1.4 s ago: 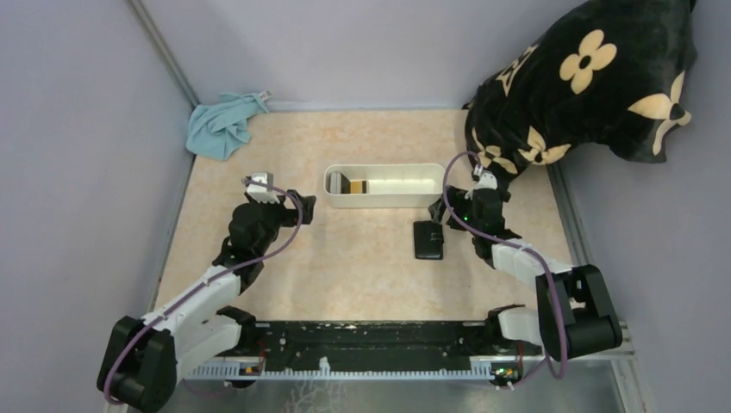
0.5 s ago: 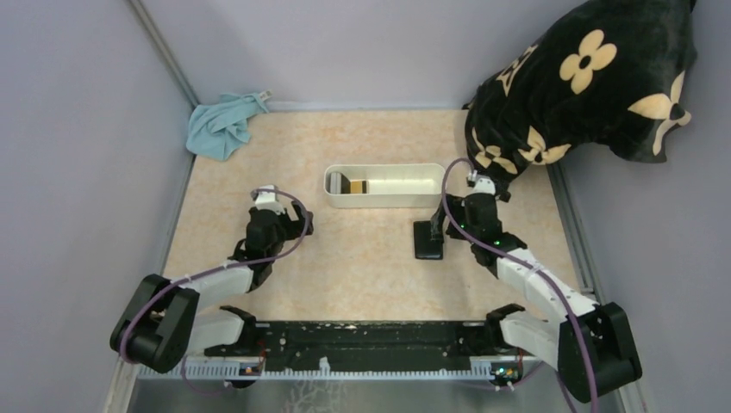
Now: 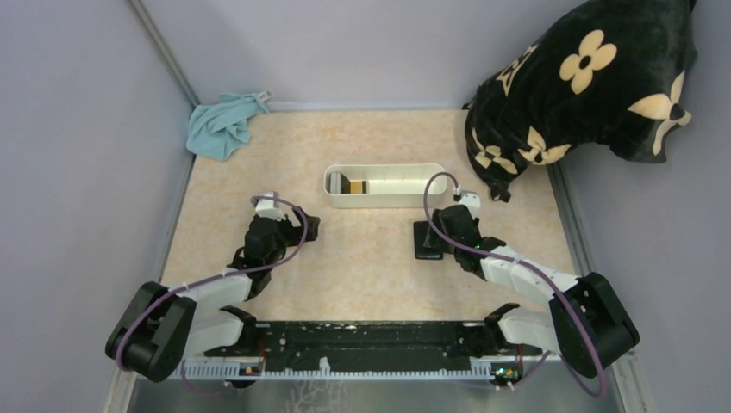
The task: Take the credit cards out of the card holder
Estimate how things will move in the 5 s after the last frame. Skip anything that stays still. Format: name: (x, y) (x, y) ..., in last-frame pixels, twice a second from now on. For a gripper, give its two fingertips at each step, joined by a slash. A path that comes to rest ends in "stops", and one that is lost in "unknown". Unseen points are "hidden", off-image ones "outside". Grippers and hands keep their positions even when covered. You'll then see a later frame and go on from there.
black card holder: (428, 240) (434, 242) (439, 244) (444, 246) (439, 246) (436, 238) hidden (389, 245) (399, 245) stops
robot's left gripper: (291, 222)/(318, 218) (299, 225)/(324, 222) (316, 229)/(342, 232) (319, 226)/(345, 232) (322, 229)/(348, 235) (319, 229)/(345, 236) (315, 222)/(342, 228) (312, 224)/(339, 232) (342, 229)/(364, 244) (379, 227)/(401, 244) (385, 232)/(401, 259)
robot's right gripper: (430, 235)/(451, 239) (444, 242)/(444, 242) (449, 234)/(449, 234) (439, 234)/(459, 236) (445, 242)/(453, 244) (448, 241)/(448, 241) (429, 231)/(429, 231) (384, 246)/(401, 240) (413, 235)/(425, 234) (418, 248)/(419, 248) (421, 257)/(421, 257)

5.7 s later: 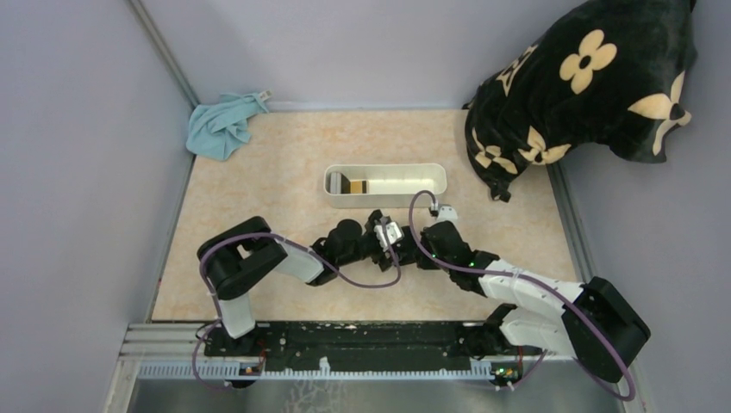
black card holder: (403, 245) (403, 246) (402, 248) (397, 251) (386, 249) (375, 240) (373, 232) stops
robot's left gripper: (393, 224)/(406, 252) (399, 238)/(404, 251) (404, 243)/(404, 243) (397, 250)/(397, 250) (383, 246)/(383, 246) (373, 230)/(373, 230) (372, 225)/(372, 225) stops
robot's right gripper: (415, 253)/(415, 253) (414, 253)/(414, 253) (413, 252)/(413, 252) (404, 251)/(404, 251) (392, 249)/(392, 249) (395, 254)/(395, 254) (402, 230)/(415, 232) (389, 227)/(398, 229) (386, 227)/(392, 229) (382, 228)/(382, 229) (385, 231)/(385, 231)

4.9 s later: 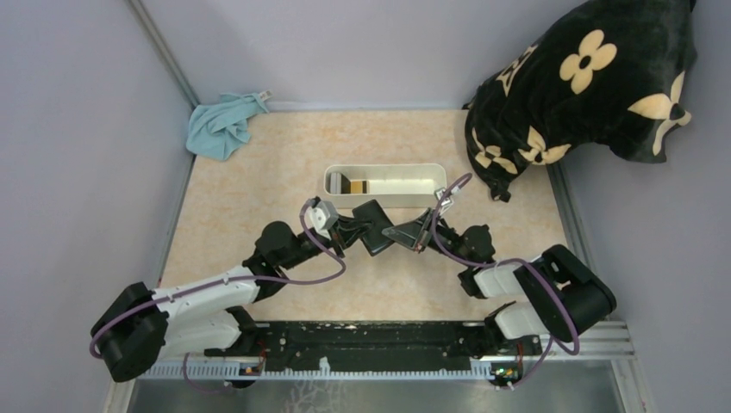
black card holder: (373, 227) (380, 231) (380, 230) (382, 236) (385, 247) (388, 250) (388, 250) (386, 250) hidden hidden (392, 248)
robot's left gripper: (371, 220)/(371, 220) (364, 223)/(364, 223) (358, 223)/(359, 224) (334, 221)/(351, 236) (338, 221)/(357, 234) (324, 217)/(347, 224) stops
robot's right gripper: (384, 230)/(384, 230) (388, 235)/(388, 236) (389, 234)/(389, 235) (390, 236)/(391, 237) (389, 248)/(397, 253) (406, 230)/(423, 232) (386, 247)/(403, 239) (381, 256)/(397, 245) (380, 260)/(396, 248) (386, 249)/(386, 249) (403, 240)/(403, 240)

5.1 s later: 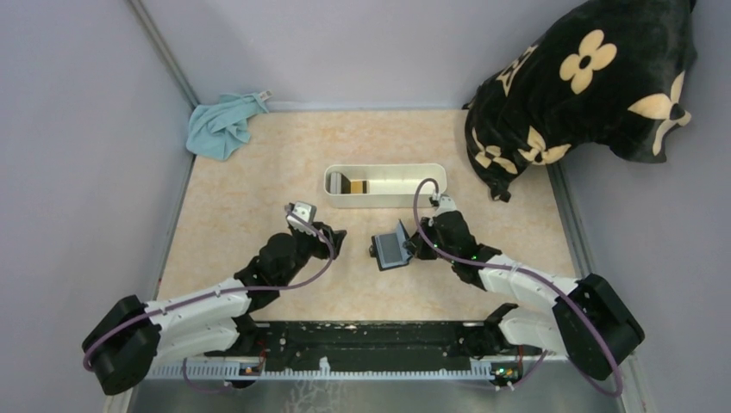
black card holder: (392, 248) (399, 247) (406, 246) stops
robot's left gripper: (323, 222)/(345, 230) (338, 217)/(360, 226) (366, 217)/(366, 217) (331, 211)/(357, 213) (325, 216)/(351, 217) (324, 218)/(350, 219) (324, 218)/(350, 220) (325, 218)/(351, 221) (327, 218)/(353, 221) (333, 221)/(354, 224) (376, 235)/(376, 235)
robot's right gripper: (407, 243)/(407, 243) (419, 242)/(430, 244) (440, 241)/(440, 241) (390, 234)/(408, 230) (381, 243)/(396, 237) (385, 245)/(403, 239) (386, 246)/(400, 241) (392, 245)/(397, 244) (401, 245)/(401, 245) (402, 244)/(410, 243) (412, 238)/(412, 238)

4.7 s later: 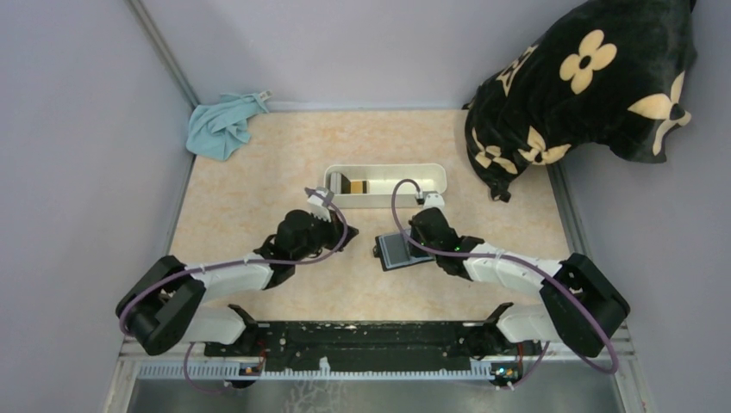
dark credit card: (394, 249) (395, 249) (395, 249) (396, 249) (397, 249) (400, 247) (403, 245) (406, 244) (412, 245) (421, 245) (425, 246)
robot's left gripper: (357, 230)/(357, 230) (381, 243)/(381, 243) (383, 247)/(383, 247) (383, 247)/(383, 247) (387, 248)/(387, 248) (389, 247)/(389, 247) (393, 244)/(393, 244) (399, 240)/(399, 240) (403, 241)/(403, 241) (410, 238)/(410, 238) (415, 240)/(415, 240)
robot's right gripper: (409, 241)/(409, 241) (412, 239)/(412, 239) (411, 242)/(411, 242) (410, 243)/(410, 243) (410, 243)/(410, 243) (410, 243)/(410, 243) (410, 243)/(410, 243) (412, 243)/(412, 243) (425, 234)/(425, 234) (428, 236)/(428, 236) (434, 237)/(434, 237)

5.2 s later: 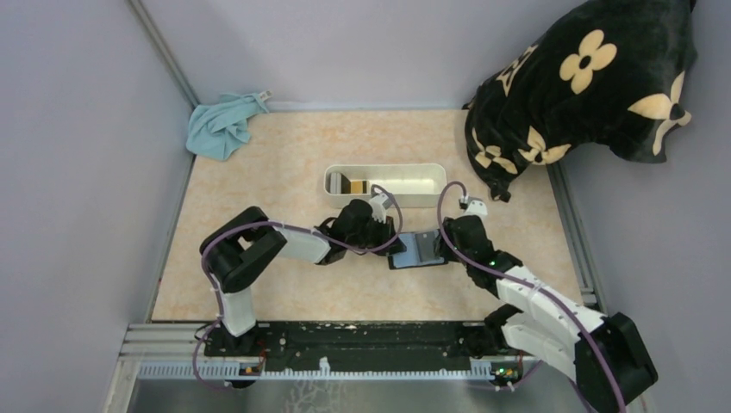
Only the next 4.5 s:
dark credit card: (427, 246) (427, 246) (427, 246) (427, 246) (425, 246) (424, 245) (420, 243) (413, 243) (409, 246) (406, 249)
robot's left gripper: (404, 247)/(407, 248) (397, 250)/(397, 250) (397, 250)/(397, 250) (397, 250)/(397, 250) (397, 250)/(397, 250) (397, 250)/(397, 250) (397, 250)/(397, 250) (397, 251)/(397, 251) (390, 252)/(390, 252) (388, 246)/(388, 246)
robot's right gripper: (435, 242)/(445, 243) (430, 245)/(436, 246) (430, 243)/(438, 244) (429, 244)/(438, 245) (430, 243)/(439, 245) (425, 245)/(432, 245) (419, 246)/(426, 246) (407, 240)/(416, 240) (402, 243)/(411, 242) (409, 245)/(417, 245)

